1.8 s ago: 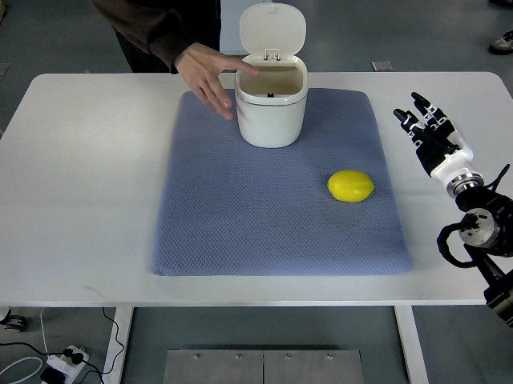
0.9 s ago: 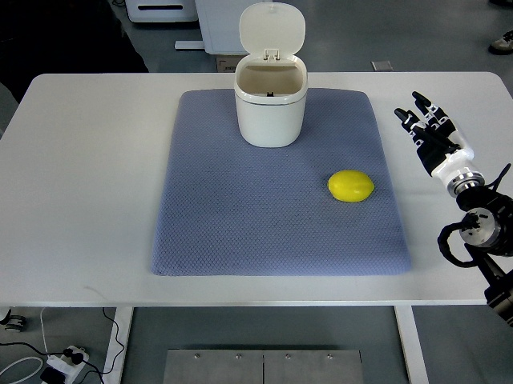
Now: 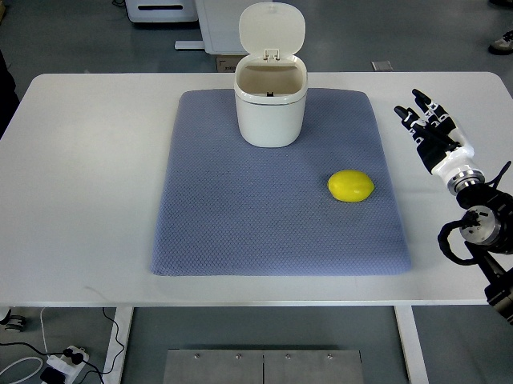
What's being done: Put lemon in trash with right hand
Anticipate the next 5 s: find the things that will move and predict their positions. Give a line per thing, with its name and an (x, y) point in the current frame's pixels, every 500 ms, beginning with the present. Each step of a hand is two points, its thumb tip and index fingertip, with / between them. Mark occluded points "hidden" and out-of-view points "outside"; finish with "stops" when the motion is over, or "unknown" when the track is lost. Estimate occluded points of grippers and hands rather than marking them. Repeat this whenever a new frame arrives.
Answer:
black and white robot hand: (395, 108)/(413, 90) (399, 104)/(417, 86) (398, 102)/(415, 83) (387, 96)/(404, 75) (378, 100)/(392, 76) (378, 114)/(388, 87) (382, 122)/(392, 95) (373, 144)/(383, 114) (365, 167)/(375, 133) (356, 184)/(365, 148) (349, 192)/(358, 158)

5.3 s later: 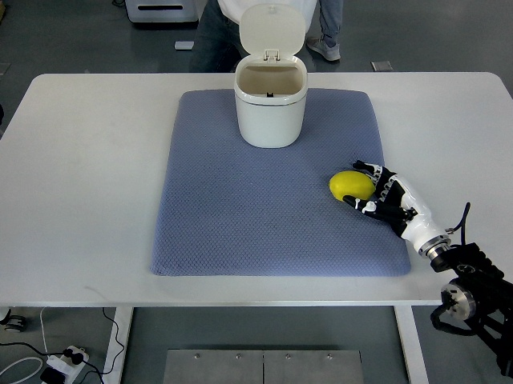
yellow lemon: (352, 186) (368, 149) (384, 111) (374, 83) (347, 62) (320, 47) (296, 54) (282, 50) (279, 50) (280, 51) hidden
black and white robot hand: (344, 198)/(353, 165) (359, 160)/(367, 129) (374, 122)/(382, 93) (364, 94)/(371, 65) (336, 72)/(343, 44) (309, 57)/(315, 28) (283, 65)/(291, 36) (269, 60)/(277, 32) (267, 60)/(275, 31) (270, 64)/(277, 31) (276, 65)/(285, 27)
human hand: outside outside outside outside outside (95, 42)/(88, 40) (242, 26)/(244, 32) (399, 14)/(398, 20) outside outside outside

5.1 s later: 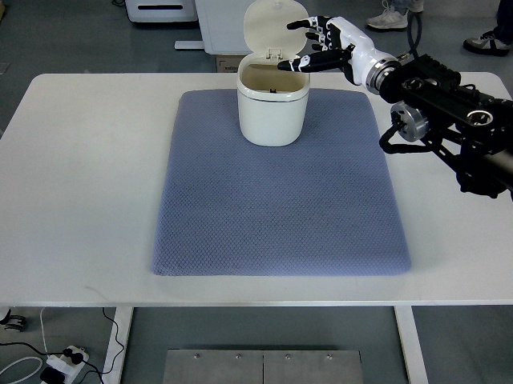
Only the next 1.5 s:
black and white robot hand: (278, 66)/(287, 26) (316, 77)/(328, 47) (354, 88)/(368, 67) (392, 99)/(409, 87)

